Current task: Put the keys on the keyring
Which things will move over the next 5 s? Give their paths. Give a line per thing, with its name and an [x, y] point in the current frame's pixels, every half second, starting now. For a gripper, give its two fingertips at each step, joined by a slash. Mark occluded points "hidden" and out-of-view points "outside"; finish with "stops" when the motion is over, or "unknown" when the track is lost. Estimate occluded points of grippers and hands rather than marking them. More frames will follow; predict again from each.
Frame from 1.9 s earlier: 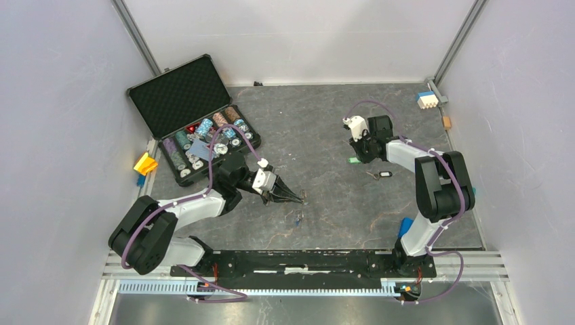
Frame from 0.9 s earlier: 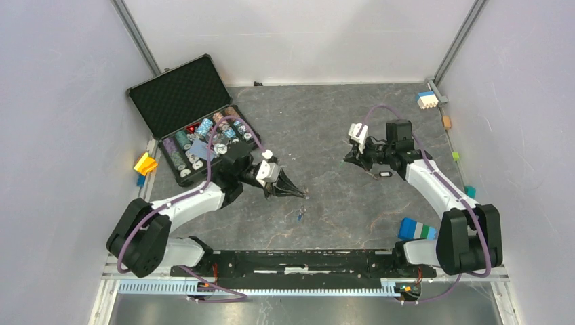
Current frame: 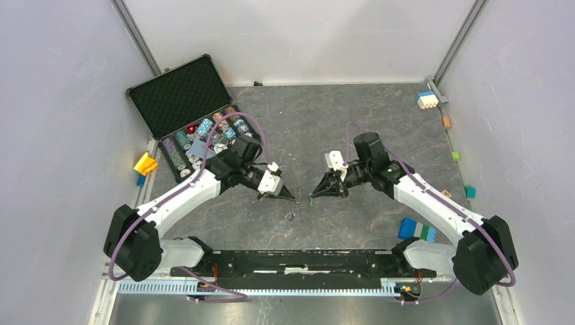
key with green tag: [311, 199] [305, 203] [302, 204] [299, 203] [299, 203] [300, 203] [301, 203] [302, 203] [304, 202] stops

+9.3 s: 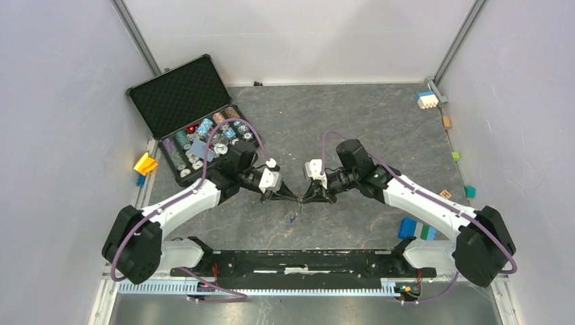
metal keyring: [299, 198] [299, 197] [299, 197] [300, 197] [300, 197] [301, 193] [301, 194] [301, 189] stops
key with blue tag: [293, 216] [294, 216] [294, 215] [296, 216] [296, 216] [296, 215] [295, 215] [298, 210] stops
key with green tag: [301, 206] [301, 205] [300, 205] [300, 206] [301, 206] [303, 206] [304, 203] [305, 197] [307, 191] stops
robot's left gripper: [298, 200]/[298, 200] [298, 199]/[298, 199] [298, 198]/[298, 198] [299, 198]/[299, 198] [299, 198]/[299, 198] [300, 195]/[300, 195] [299, 197]/[299, 197] [300, 190]/[300, 190] [300, 178]/[300, 178] [299, 184]/[299, 184] [299, 187]/[299, 187]
robot's right gripper: [302, 201]/[302, 201] [302, 200]/[302, 200] [302, 200]/[302, 200] [302, 200]/[302, 200] [302, 200]/[302, 200] [304, 202]/[304, 202] [305, 198]/[305, 198] [310, 184]/[310, 184] stops

